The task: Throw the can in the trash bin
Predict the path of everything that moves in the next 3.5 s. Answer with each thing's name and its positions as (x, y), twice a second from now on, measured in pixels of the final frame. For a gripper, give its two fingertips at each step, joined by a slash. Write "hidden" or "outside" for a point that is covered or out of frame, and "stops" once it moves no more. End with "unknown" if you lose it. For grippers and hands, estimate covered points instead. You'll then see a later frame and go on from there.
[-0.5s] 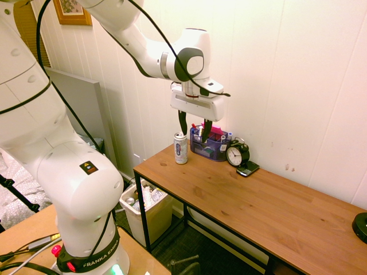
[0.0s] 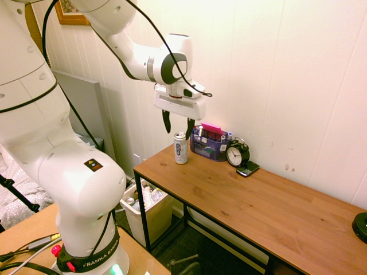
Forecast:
silver drink can: (181, 148) (181, 148) (180, 148) (179, 147) (178, 147) (164, 145) (150, 143) (140, 142)
gripper: (192, 140)/(174, 133) (183, 141)/(167, 134) (186, 141)/(172, 136) (186, 144)/(172, 139) (181, 142)/(172, 139) (148, 126)/(139, 124) (145, 137)/(137, 135) (145, 136)/(135, 134)

